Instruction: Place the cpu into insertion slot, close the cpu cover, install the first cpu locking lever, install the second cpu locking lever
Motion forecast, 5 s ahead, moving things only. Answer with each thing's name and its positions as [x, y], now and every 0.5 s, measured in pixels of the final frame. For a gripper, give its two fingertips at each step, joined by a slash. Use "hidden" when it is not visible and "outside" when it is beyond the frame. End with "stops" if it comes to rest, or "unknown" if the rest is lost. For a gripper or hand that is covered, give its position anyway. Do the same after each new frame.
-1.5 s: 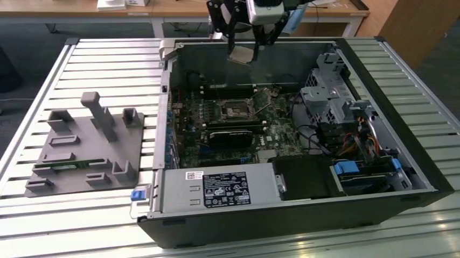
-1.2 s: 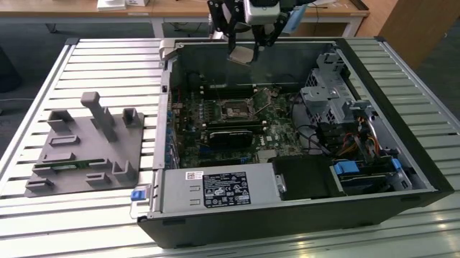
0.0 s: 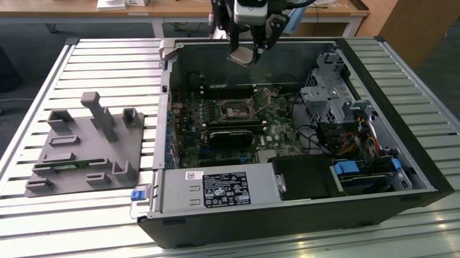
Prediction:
square silver CPU: [242, 56] [242, 56] [242, 57] [242, 57] [242, 58] [242, 59] [242, 60] [242, 61] [242, 62] [242, 64] [241, 66]
gripper: [254, 67]/[235, 59] [254, 68]/[236, 59] [254, 69]/[237, 59] [254, 70]/[239, 59] [254, 71]/[240, 59] [253, 72]/[241, 60] [253, 73]/[242, 60] [252, 75]/[242, 61] [250, 78]/[242, 64] [249, 80]/[243, 66] [248, 82]/[244, 68]

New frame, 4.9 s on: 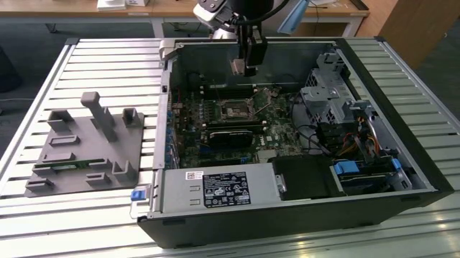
square silver CPU: [242, 66] [241, 69] [241, 71] [241, 73] [241, 76] [240, 78] [240, 80] [240, 82] [240, 84] stops
gripper: [249, 82]/[244, 67] [248, 84]/[244, 70] [248, 86]/[243, 72] [247, 88]/[242, 74] [246, 90]/[242, 76] [245, 92]/[241, 78] [244, 94]/[241, 81] [244, 96]/[241, 83] [244, 98]/[241, 84] stops

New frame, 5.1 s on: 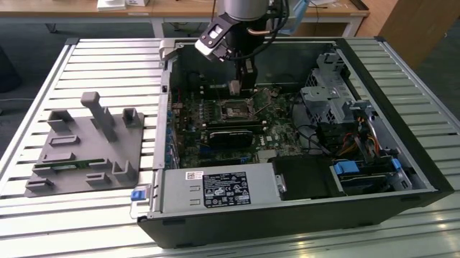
square silver CPU: [239, 87] [239, 89] [239, 92] [239, 93] [238, 95] [238, 97] [238, 98] [238, 100] [238, 101] stops
gripper: [244, 101]/[240, 88] [243, 103]/[240, 89] [243, 105]/[240, 92] [243, 107]/[239, 94] [242, 108]/[239, 95] [242, 109]/[239, 97] [242, 111]/[238, 98] [241, 112]/[238, 100] [241, 113]/[238, 101] stops

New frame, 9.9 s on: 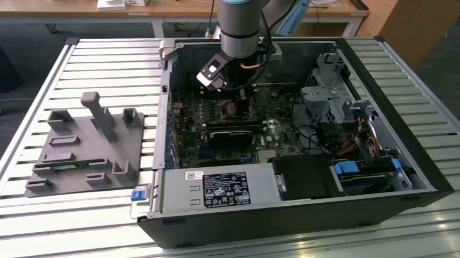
gripper: [239, 121]/[236, 109] [239, 121]/[237, 109] [239, 121]/[237, 109] [240, 122]/[237, 109] [240, 122]/[237, 108] [240, 120]/[237, 106] [240, 118]/[237, 105] [239, 115]/[238, 108] [239, 112]/[238, 111] stops

